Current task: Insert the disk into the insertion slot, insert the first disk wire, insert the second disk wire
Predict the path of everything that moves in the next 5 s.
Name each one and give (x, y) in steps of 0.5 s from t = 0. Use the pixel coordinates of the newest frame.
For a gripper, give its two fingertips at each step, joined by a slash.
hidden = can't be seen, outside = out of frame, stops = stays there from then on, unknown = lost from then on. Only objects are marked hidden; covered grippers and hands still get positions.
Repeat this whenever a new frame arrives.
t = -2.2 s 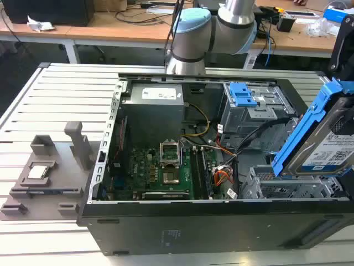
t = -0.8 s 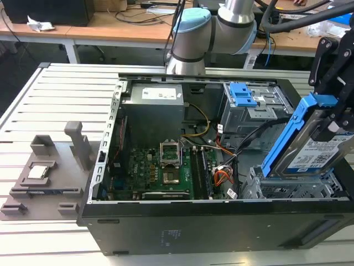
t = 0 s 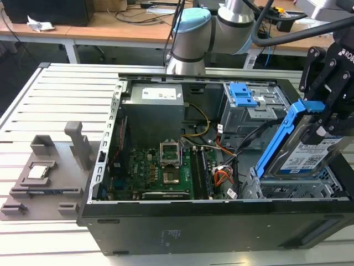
hard disk in blue caddy: (309, 143) (305, 147) (303, 150) (301, 151) (300, 153) (299, 154) (298, 155) (297, 156) (296, 157) stops
gripper: (302, 126)/(310, 139) (299, 130)/(307, 144) (296, 134)/(305, 147) (295, 136)/(303, 149) (294, 137)/(302, 151) (293, 139)/(301, 152) (292, 140)/(300, 154) (292, 141)/(299, 155) (291, 142)/(298, 156) (290, 144)/(297, 157) (289, 146)/(296, 159)

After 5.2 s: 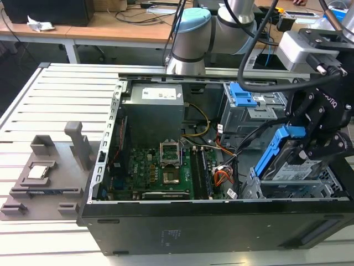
hard disk in blue caddy: (295, 160) (294, 161) (285, 177) (284, 181) stops
gripper: (288, 147)/(295, 160) (288, 147)/(295, 161) (287, 146)/(296, 163) (287, 146)/(296, 163) (288, 148)/(295, 161) (291, 154)/(291, 155) (291, 154)/(291, 155) (291, 154)/(291, 155) (291, 154)/(291, 155) (291, 157)/(291, 157) (294, 158)/(294, 159)

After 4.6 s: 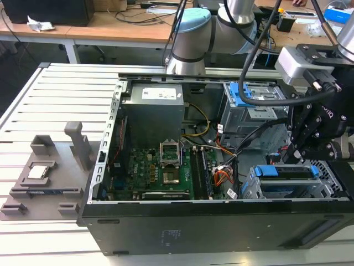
gripper: (291, 158)/(291, 158) (295, 157)/(295, 157) (299, 148)/(299, 149) (305, 143)/(306, 144) (306, 144)/(306, 144) (306, 144)/(307, 145) (303, 141)/(310, 149) (303, 139)/(314, 150) (306, 139)/(317, 149) (305, 138)/(316, 148) (308, 141)/(318, 151)

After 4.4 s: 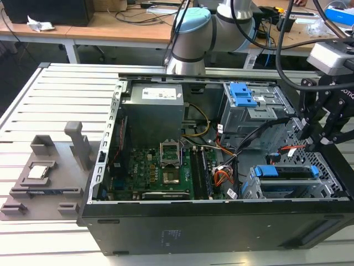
red and orange disk power wire with black plug: (295, 149) (295, 149) (295, 149) (295, 149) (295, 148) (291, 148) (291, 153) (291, 157) (290, 155) stops
gripper: (305, 137)/(316, 147) (307, 140)/(318, 150) (308, 142)/(319, 152) (312, 145)/(315, 148) (312, 145)/(315, 148) (307, 146)/(310, 149) (304, 154)/(307, 157) (306, 159)/(309, 162) (304, 157)/(306, 160) (302, 155)/(304, 158) (302, 155)/(304, 158)

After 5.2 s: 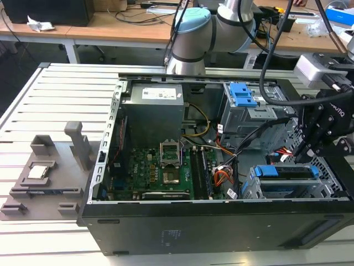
gripper: (302, 155)/(304, 158) (300, 157)/(302, 161) (299, 160)/(301, 163) (300, 161)/(301, 164) (299, 162)/(301, 165) (299, 163)/(301, 166) (299, 163)/(301, 167) (298, 165)/(300, 168) (297, 162)/(302, 171) (301, 156)/(306, 166) (304, 154)/(308, 160)

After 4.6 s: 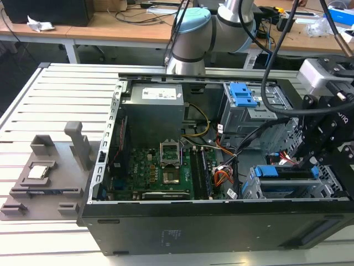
gripper: (301, 155)/(307, 165) (305, 155)/(307, 158) (310, 152)/(310, 152) (310, 151)/(310, 151) (310, 151)/(310, 151) (310, 151)/(310, 151) (307, 147)/(313, 156) (285, 145)/(290, 154) (276, 148)/(280, 156) (273, 152)/(279, 161) (271, 153)/(278, 161)

